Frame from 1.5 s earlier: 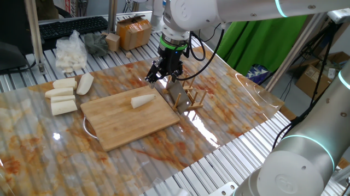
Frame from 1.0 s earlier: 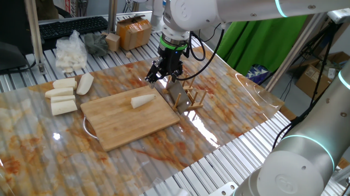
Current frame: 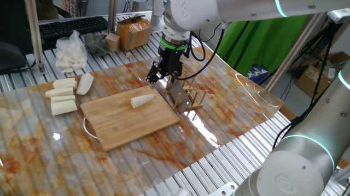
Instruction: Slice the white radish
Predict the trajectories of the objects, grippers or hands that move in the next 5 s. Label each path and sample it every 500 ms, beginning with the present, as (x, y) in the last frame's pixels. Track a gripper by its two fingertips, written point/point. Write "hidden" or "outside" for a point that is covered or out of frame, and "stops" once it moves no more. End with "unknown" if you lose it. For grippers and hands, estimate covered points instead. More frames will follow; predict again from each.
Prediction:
gripper: (151, 87)/(172, 82) (155, 88)/(167, 86) (162, 87)/(163, 87) (166, 87)/(167, 87) (167, 84)/(171, 83) (170, 80)/(173, 79) (173, 77)/(177, 76) (173, 75)/(176, 75) (172, 74)/(176, 74) (176, 77)/(179, 76) (176, 79)/(179, 79)

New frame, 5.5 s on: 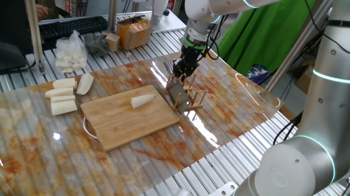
steel cleaver: (177, 91) (177, 91) (177, 91) (177, 91) (177, 91) (177, 91) (178, 91) (178, 91) (178, 91) (178, 89) (180, 83)
gripper: (176, 82)/(181, 81) (175, 85)/(182, 85) (174, 89)/(181, 89) (173, 91)/(180, 91) (172, 91)/(179, 91) (172, 92)/(178, 92) (171, 93)/(178, 93) (171, 93)/(176, 93) (172, 92)/(174, 92) (173, 89)/(173, 89) (175, 84)/(175, 84)

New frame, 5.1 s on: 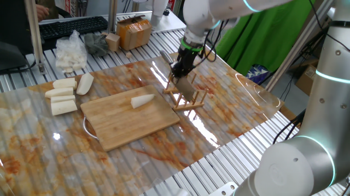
steel cleaver: (180, 82) (183, 73) (173, 76) (160, 78) (142, 94) (136, 100) (132, 106) stops
gripper: (176, 82)/(176, 82) (179, 74)/(179, 74) (172, 71)/(172, 71) (155, 79)/(155, 79) (139, 90)/(139, 90) (131, 98)/(131, 98) (128, 104)/(128, 104) stops

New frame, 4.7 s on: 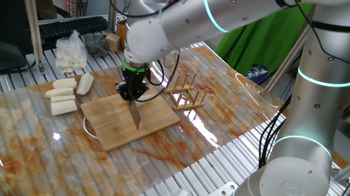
steel cleaver: (132, 107) (131, 108) (130, 109) (129, 110) (129, 109) (129, 109) (133, 104) (137, 100) (139, 99) (141, 99) (142, 101)
gripper: (128, 104)/(129, 104) (128, 105)/(128, 105) (126, 106)/(126, 106) (126, 107)/(126, 107) (126, 107)/(126, 106) (126, 106)/(126, 106) (130, 102)/(131, 102) (133, 98)/(133, 98) (135, 97)/(135, 97) (136, 98)/(136, 98) (137, 99)/(137, 99)

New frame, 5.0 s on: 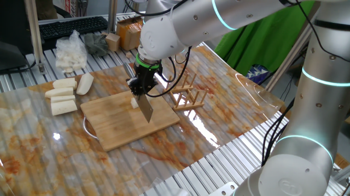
steel cleaver: (142, 101) (140, 103) (139, 105) (138, 106) (138, 106) (138, 106) stops
gripper: (137, 99)/(137, 99) (137, 101)/(137, 101) (135, 103)/(135, 103) (135, 103)/(135, 103) (134, 104)/(135, 104) (134, 104)/(135, 104) (134, 105)/(134, 105) stops

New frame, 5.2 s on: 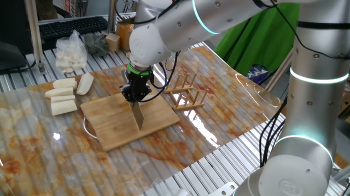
steel cleaver: (135, 107) (135, 106) (135, 105) (138, 102) (141, 100) (143, 101) (143, 103) (141, 105) stops
gripper: (132, 106)/(132, 106) (132, 105)/(132, 105) (132, 104)/(132, 104) (133, 101)/(134, 101) (138, 99)/(138, 99) (138, 99)/(139, 99) (138, 101)/(139, 101) stops

